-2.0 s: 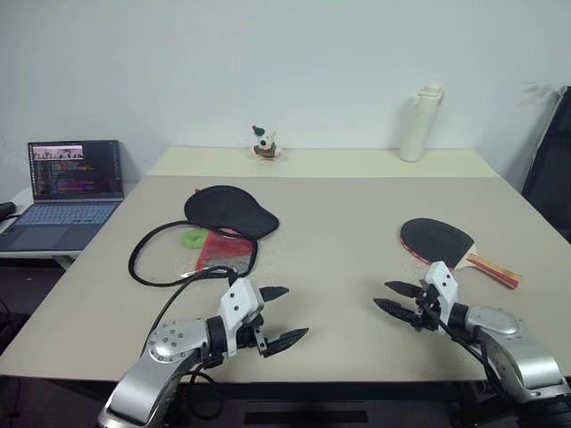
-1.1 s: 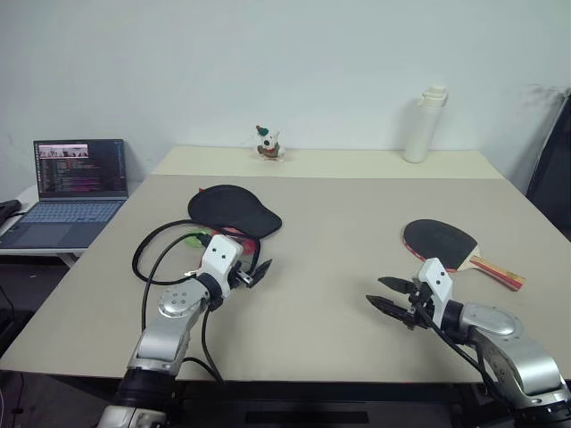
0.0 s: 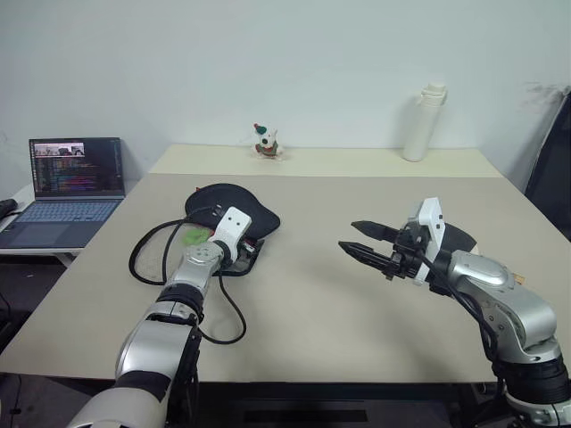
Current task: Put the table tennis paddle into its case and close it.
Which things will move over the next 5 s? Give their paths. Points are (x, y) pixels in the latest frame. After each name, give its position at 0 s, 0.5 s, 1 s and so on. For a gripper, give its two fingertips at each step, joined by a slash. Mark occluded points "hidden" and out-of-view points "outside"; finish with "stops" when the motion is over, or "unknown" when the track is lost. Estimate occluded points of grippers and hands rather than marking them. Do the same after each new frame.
black and red paddle case: (209, 235) (207, 234) (285, 250) (296, 266) (298, 280) (298, 280) (298, 280) (296, 280) (282, 284) (274, 279) (294, 259)
table tennis paddle: (449, 249) (449, 249) (449, 249) (447, 248) (445, 247) (443, 246) (442, 245) (440, 244) (436, 243) stops
green ring zipper pull: (195, 238) (192, 238) (236, 235) (254, 239) (260, 243) (260, 243) (260, 243) (258, 243) (252, 243) (248, 241) (256, 237)
left gripper: (248, 232)/(264, 240) (247, 235)/(253, 239) (312, 267)/(318, 272) (318, 286)/(323, 307) (313, 300)/(312, 333) (274, 259)/(285, 282) (269, 251)/(282, 270) (267, 250)/(281, 270) stops
right gripper: (351, 223)/(338, 243) (357, 229)/(344, 247) (373, 222)/(359, 240) (375, 226)/(360, 243) (375, 231)/(360, 248) (370, 234)/(356, 250) (370, 235)/(354, 243) (365, 237)/(352, 245) (349, 235)/(340, 244) (341, 231)/(336, 236) (358, 228)/(354, 231)

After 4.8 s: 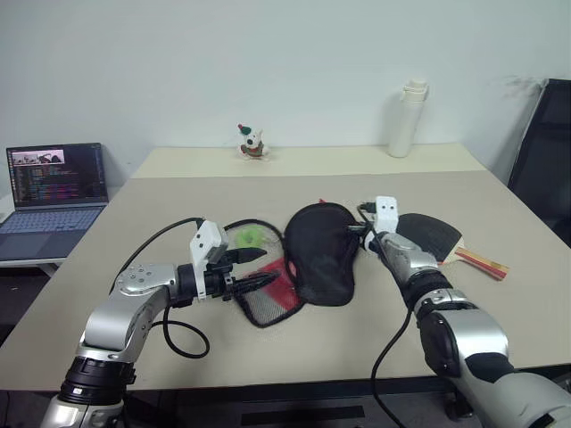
black and red paddle case: (287, 262) (304, 255) (310, 252) stops
green ring zipper pull: (250, 238) (266, 236) (273, 235) stops
left gripper: (267, 252)/(278, 274) (271, 252)/(282, 275) (277, 252)/(288, 276) (290, 249)/(298, 274) (302, 244)/(309, 272) (303, 248)/(310, 276) (303, 249)/(309, 277) (302, 248)/(309, 277) (302, 250)/(308, 278) stops
right gripper: (352, 227)/(347, 230) (368, 229)/(364, 231) (372, 224)/(367, 232) (404, 221)/(387, 233) (452, 236)/(426, 251) (477, 252)/(451, 264) (480, 262)/(463, 271) (466, 265)/(451, 274) (457, 260)/(436, 268) (452, 254)/(430, 259) (448, 256)/(436, 259)

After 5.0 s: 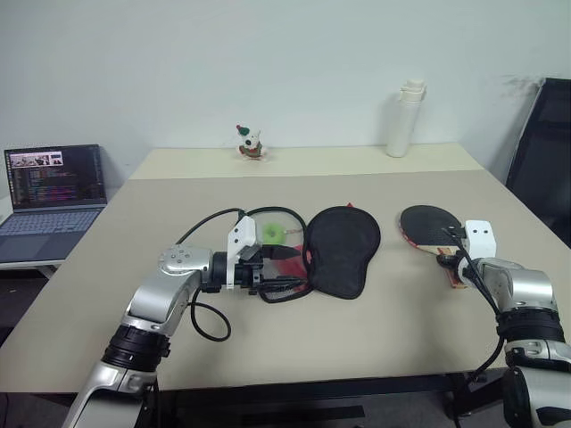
table tennis paddle: (434, 237) (395, 198) (368, 216) (341, 235) (341, 237) stops
left gripper: (302, 253)/(308, 281) (285, 258)/(293, 285) (272, 250)/(280, 276) (258, 243)/(268, 267) (258, 243)/(268, 267) (258, 243)/(268, 267) (258, 243)/(268, 267) (247, 241)/(260, 263) (243, 242)/(255, 257) (251, 246)/(255, 253) (260, 245)/(261, 247)
right gripper: (448, 256)/(436, 259) (403, 223)/(392, 226) (377, 240)/(365, 243) (350, 257)/(339, 259) (349, 253)/(327, 255) (349, 251)/(316, 253) (351, 252)/(313, 256) (346, 254)/(312, 263) (346, 256)/(318, 270) (353, 255)/(328, 276) (359, 256)/(336, 279)

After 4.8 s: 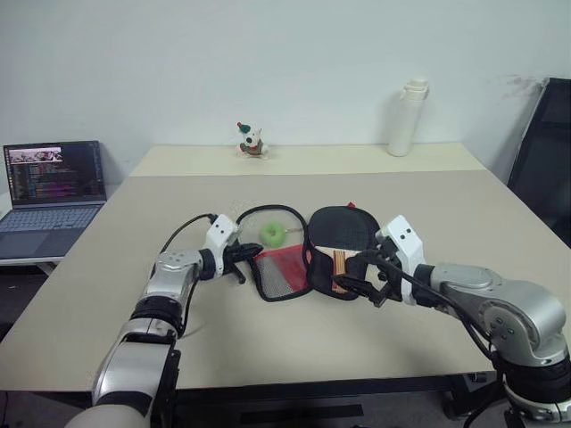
black and red paddle case: (309, 252) (309, 252) (309, 252) (321, 249) (334, 245) (345, 248) (342, 250) (342, 250) (340, 250) (335, 250) (323, 250)
table tennis paddle: (340, 240) (340, 240) (340, 240) (342, 240) (343, 240) (344, 240) (341, 240) (341, 240) (340, 240) (335, 240) (324, 243)
left gripper: (262, 246)/(263, 249) (256, 242)/(257, 245) (246, 241)/(247, 243) (274, 233)/(276, 235) (303, 224)/(304, 227) (328, 223)/(329, 225) (311, 221)/(312, 224) (282, 222)/(283, 224) (281, 219)/(282, 222) (277, 220)/(278, 223) (248, 250)/(250, 252)
right gripper: (355, 255)/(332, 278) (366, 258)/(342, 281) (375, 261)/(351, 284) (376, 262)/(352, 284) (377, 263)/(353, 284) (382, 261)/(358, 281) (387, 253)/(361, 266) (366, 247)/(347, 257) (361, 251)/(348, 258) (348, 256)/(343, 258) (331, 260)/(327, 264)

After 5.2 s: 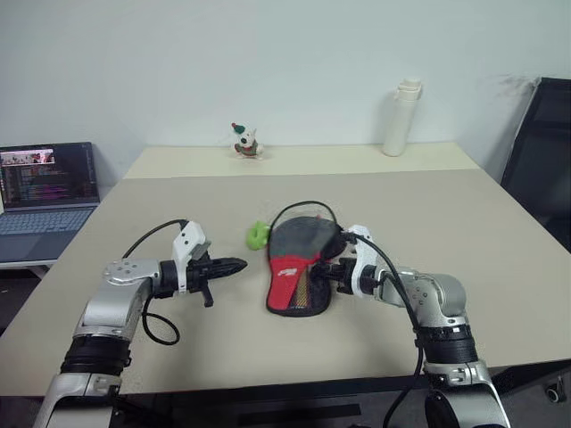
black and red paddle case: (303, 259) (301, 296) (302, 304) (305, 308) (303, 308) (302, 309) (303, 309) stops
table tennis paddle: (303, 252) (302, 286) (303, 293) (305, 296) (304, 297) (303, 297) (304, 297) stops
green ring zipper pull: (258, 235) (251, 260) (255, 264) (258, 265) (257, 265) (256, 265) (257, 264) (259, 264) (261, 262) (259, 254) (265, 240)
left gripper: (246, 262)/(247, 265) (252, 276)/(253, 278) (256, 276)/(257, 278) (257, 276)/(258, 278) (253, 266)/(254, 269) (253, 257)/(259, 266) (259, 251)/(273, 272) (265, 253)/(278, 273) (270, 258)/(276, 267) (268, 253)/(271, 257) (272, 238)/(274, 242)
right gripper: (315, 267)/(311, 272) (319, 300)/(315, 303) (319, 309)/(315, 313) (322, 312)/(316, 319) (341, 283)/(323, 295) (342, 268)/(317, 285) (324, 276)/(300, 295) (317, 279)/(293, 300) (305, 272)/(282, 289) (302, 276)/(279, 291) (306, 284)/(283, 300)

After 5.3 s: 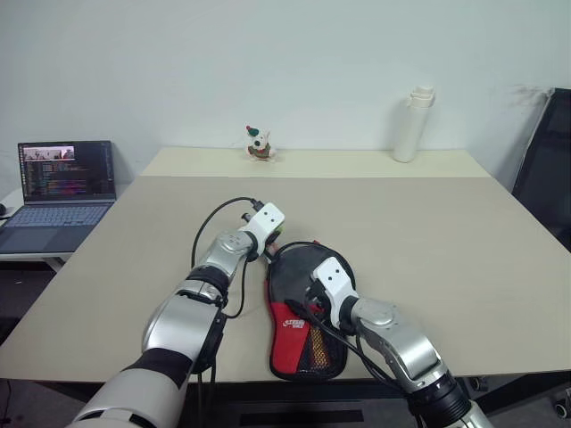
green ring zipper pull: (272, 230) hidden hidden (311, 235) stops
left gripper: (277, 227)/(280, 232) (301, 226)/(303, 230) (313, 224)/(319, 233) (305, 215)/(326, 235) (289, 214)/(309, 226) (281, 233)/(299, 251) (289, 245)/(305, 265) (297, 258)/(314, 277) stops
right gripper: (307, 286)/(285, 301) (303, 292)/(281, 308) (299, 299)/(276, 315) (304, 296)/(280, 314) (331, 290)/(310, 313) (348, 300)/(329, 330) (364, 273)/(344, 298) (347, 225)/(325, 235) (321, 228)/(303, 231) (314, 232)/(303, 235) (314, 231)/(309, 235)

